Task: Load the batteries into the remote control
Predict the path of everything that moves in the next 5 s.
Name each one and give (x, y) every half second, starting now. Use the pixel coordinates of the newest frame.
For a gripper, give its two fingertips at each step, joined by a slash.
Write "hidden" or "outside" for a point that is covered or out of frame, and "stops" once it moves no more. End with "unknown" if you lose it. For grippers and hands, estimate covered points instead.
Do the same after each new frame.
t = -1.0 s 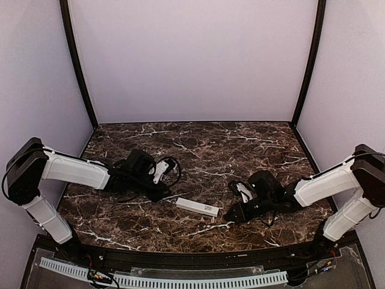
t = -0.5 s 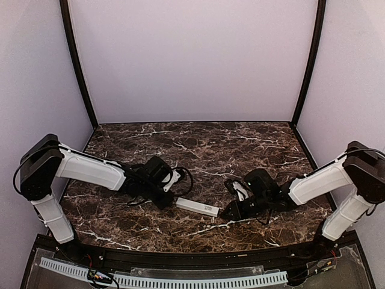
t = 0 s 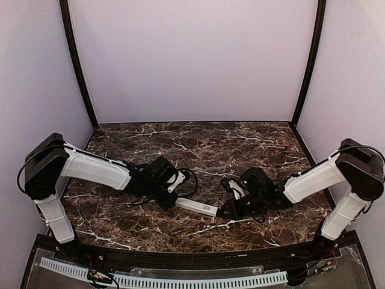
white remote control: (197, 207) (197, 207) (198, 207) (200, 207) (200, 207) (200, 207) (200, 207) (203, 204) (207, 189) (212, 169) (214, 164)
robot's left gripper: (173, 198)/(176, 201) (175, 199)/(176, 202) (175, 200)/(177, 202) (174, 198)/(178, 203) (176, 184)/(182, 199) (193, 196)/(193, 211) (195, 206)/(193, 215) (196, 206)/(195, 213) (204, 168)/(204, 176) (210, 166)/(208, 173) (210, 166)/(209, 173)
robot's right gripper: (218, 214)/(221, 213) (218, 214)/(220, 213) (218, 214)/(220, 214) (223, 212)/(225, 212) (234, 206)/(244, 204) (245, 184)/(259, 177) (242, 191)/(256, 183) (241, 191)/(255, 183) (235, 171)/(242, 157) (221, 164)/(222, 153) (217, 161)/(217, 155)

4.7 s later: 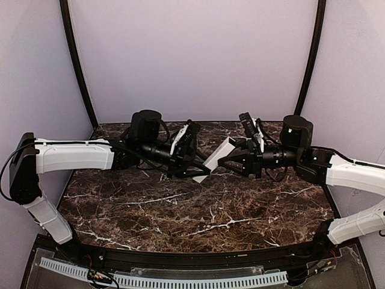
white remote control: (214, 160) (213, 167) (212, 175) (210, 186) (208, 198) (207, 204) (206, 204) (206, 204) (205, 205) (200, 209) (192, 212)
robot's left gripper: (211, 164)/(209, 172) (208, 160)/(205, 176) (165, 141)/(178, 150) (143, 147)/(162, 150) (133, 149)/(153, 150) (132, 153)/(153, 154) (131, 153)/(152, 155) (134, 154)/(154, 156) (136, 153)/(157, 156) (137, 155)/(158, 158) (142, 157)/(162, 159)
robot's right gripper: (218, 163)/(218, 155) (216, 161)/(216, 155) (209, 172)/(213, 168) (206, 190)/(211, 185) (201, 199)/(205, 193) (201, 204)/(204, 198) (193, 209)/(202, 195) (213, 181)/(227, 168) (226, 202)/(239, 188) (211, 217)/(223, 201) (195, 215)/(209, 200)

